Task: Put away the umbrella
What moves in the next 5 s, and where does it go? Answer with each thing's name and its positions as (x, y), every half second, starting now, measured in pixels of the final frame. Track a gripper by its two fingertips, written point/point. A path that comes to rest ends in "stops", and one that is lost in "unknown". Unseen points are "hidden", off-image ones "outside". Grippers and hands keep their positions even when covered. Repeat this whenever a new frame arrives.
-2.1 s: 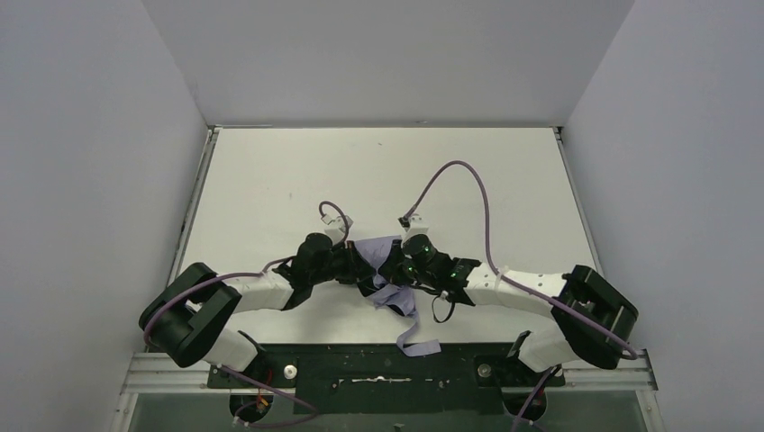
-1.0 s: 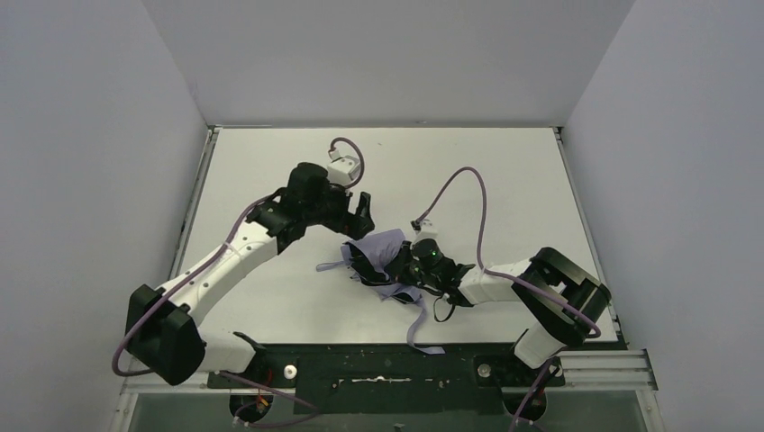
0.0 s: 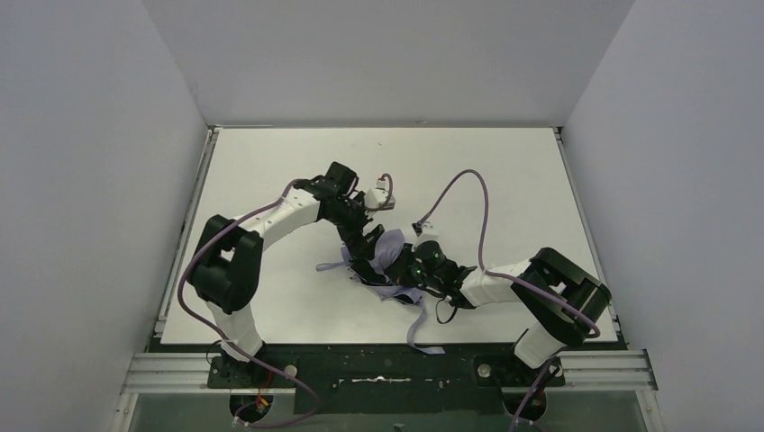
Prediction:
lavender folding umbrella: (384, 265) (387, 265) (394, 267) (399, 269) (403, 271) (406, 272) (409, 273) (412, 271) (414, 267) stops
robot's left gripper: (363, 234)/(374, 257) (361, 241)/(371, 264) (374, 246)/(383, 270) (381, 253)/(388, 272) (389, 259)/(392, 271) (389, 256)/(392, 268) (391, 251)/(393, 264) (397, 245)/(397, 259) (402, 240)/(401, 253) stops
robot's right gripper: (386, 272)/(388, 272) (387, 272)/(389, 273) (399, 275)/(401, 275) (404, 276)/(406, 276) (410, 281)/(414, 282) (421, 302)/(425, 302) (436, 281)/(449, 283) (464, 216)/(490, 223) (439, 213)/(457, 204) (419, 247)/(429, 233) (424, 258)/(432, 246)

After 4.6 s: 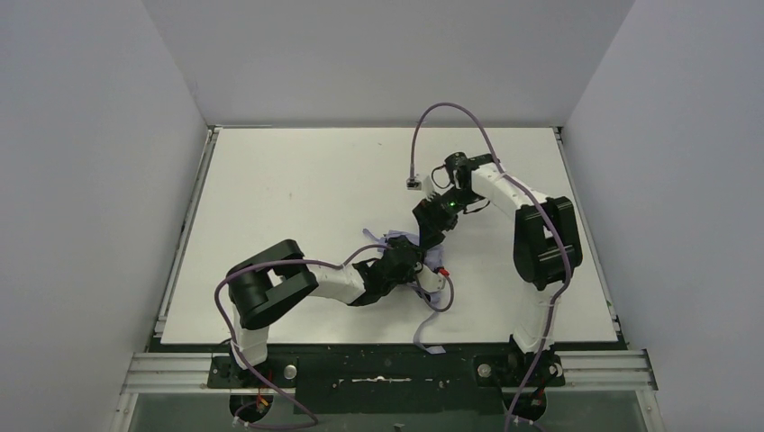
robot's left gripper: (403, 239)/(402, 251) (404, 239)/(402, 251) (401, 238)/(400, 253) (378, 220)/(385, 240) (336, 201)/(353, 220) (327, 193)/(352, 216) (368, 209)/(383, 233) (387, 236)/(397, 257) (388, 252)/(396, 269) (393, 254)/(399, 266) (395, 255)/(398, 264)
robot's right gripper: (421, 250)/(430, 236) (424, 258)/(433, 246) (424, 259)/(431, 252) (426, 259)/(432, 252) (424, 259)/(429, 249) (424, 259)/(426, 248) (422, 256)/(422, 245) stops

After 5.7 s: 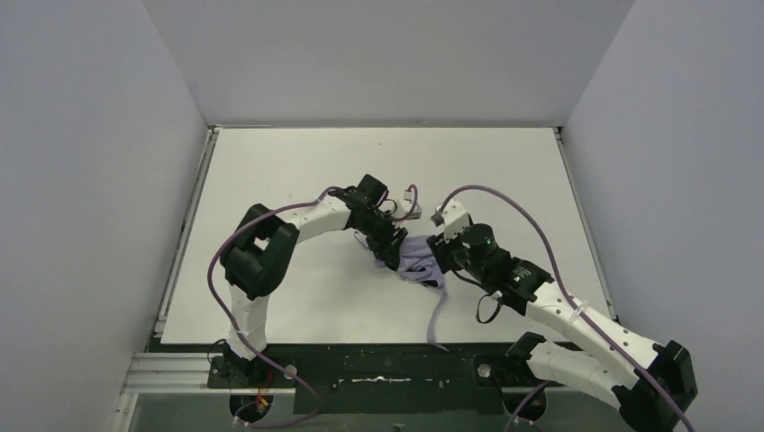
lavender folding umbrella: (408, 257) (407, 253) (405, 250) (404, 249) (404, 252) (403, 254) (400, 252) (400, 248) (401, 234) stops
robot's left gripper: (393, 253)/(398, 262) (391, 250)/(397, 258) (390, 249)/(396, 257) (389, 248)/(394, 256) (385, 250)/(391, 257) (385, 252)/(391, 259) (385, 251)/(392, 258) (384, 248)/(391, 256) (377, 237)/(384, 244) stops
robot's right gripper: (434, 249)/(452, 236) (441, 276)/(465, 280) (442, 291)/(459, 294) (440, 288)/(443, 289) (437, 303)/(440, 304) (434, 316)/(437, 316) (443, 283)/(446, 283) (447, 301)/(450, 300) (435, 327)/(440, 323) (430, 309)/(448, 302) (466, 241)/(487, 245)

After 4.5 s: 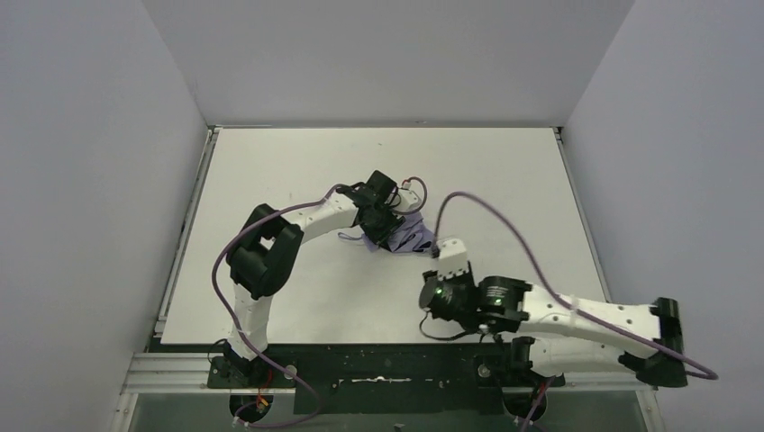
robot's left gripper: (378, 233)/(384, 241) (380, 231)/(385, 238) (386, 227)/(388, 236) (393, 223)/(393, 232) (394, 224)/(395, 232) (395, 225)/(395, 233) (393, 224)/(395, 239) (384, 217)/(391, 241) (365, 195)/(382, 218) (385, 218)/(400, 234) (389, 227)/(403, 242)
robot's right gripper: (435, 298)/(454, 292) (464, 237)/(485, 241) (464, 197)/(484, 198) (435, 206)/(448, 196) (431, 232)/(438, 218) (428, 237)/(434, 224) stops

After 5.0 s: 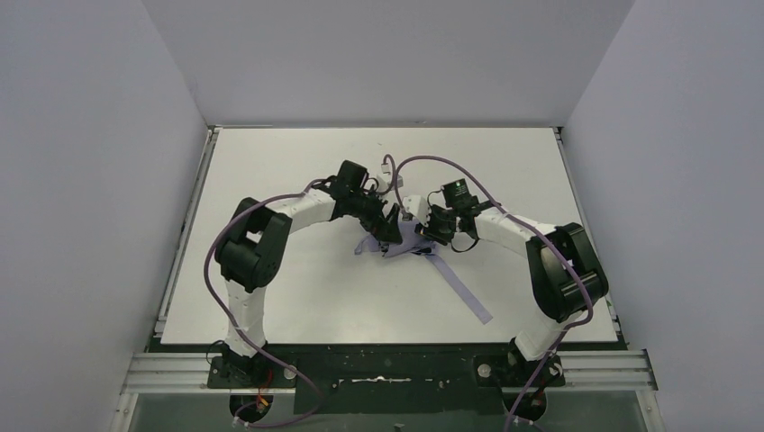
robot's left gripper: (389, 227)/(403, 242) (393, 236)/(403, 247) (398, 242)/(400, 245) (397, 242)/(400, 245) (397, 241)/(400, 245) (397, 241)/(400, 245) (397, 241)/(400, 245) (396, 241)/(399, 244) (395, 240)/(398, 243) (392, 244)/(396, 247) (391, 248)/(396, 252)
robot's right gripper: (428, 238)/(430, 228) (427, 238)/(429, 228) (427, 241)/(430, 226) (427, 228)/(443, 210) (458, 256)/(482, 256) (452, 283)/(476, 285) (457, 282)/(472, 285) (458, 283)/(461, 284) (422, 298)/(426, 298) (415, 311)/(418, 311) (419, 316)/(422, 316)

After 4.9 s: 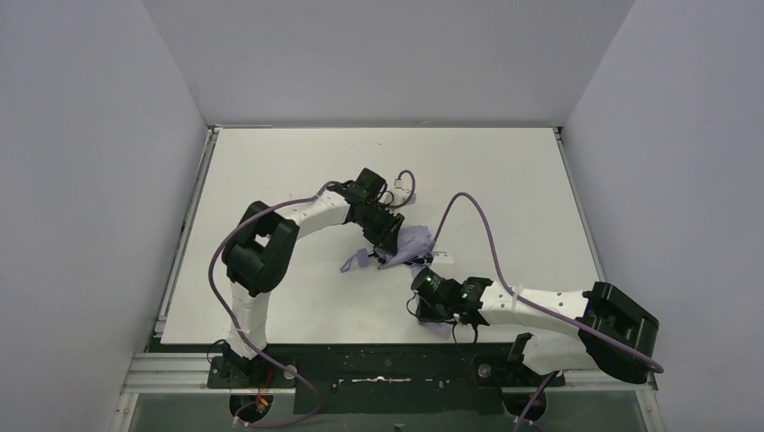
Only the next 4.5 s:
robot's left gripper: (390, 247)/(395, 251) (397, 247)/(401, 252) (397, 236)/(401, 242) (397, 232)/(401, 239) (400, 234)/(402, 242) (401, 236)/(403, 243) (402, 237)/(404, 244) (403, 237)/(404, 245) (399, 235)/(402, 251) (379, 215)/(390, 233)
robot's right gripper: (418, 315)/(421, 316) (423, 320)/(427, 320) (432, 326)/(447, 326) (471, 250)/(497, 256) (464, 200)/(490, 200) (436, 211)/(448, 194) (433, 237)/(439, 218) (432, 233)/(434, 227) (432, 236)/(434, 230) (433, 240)/(436, 232)

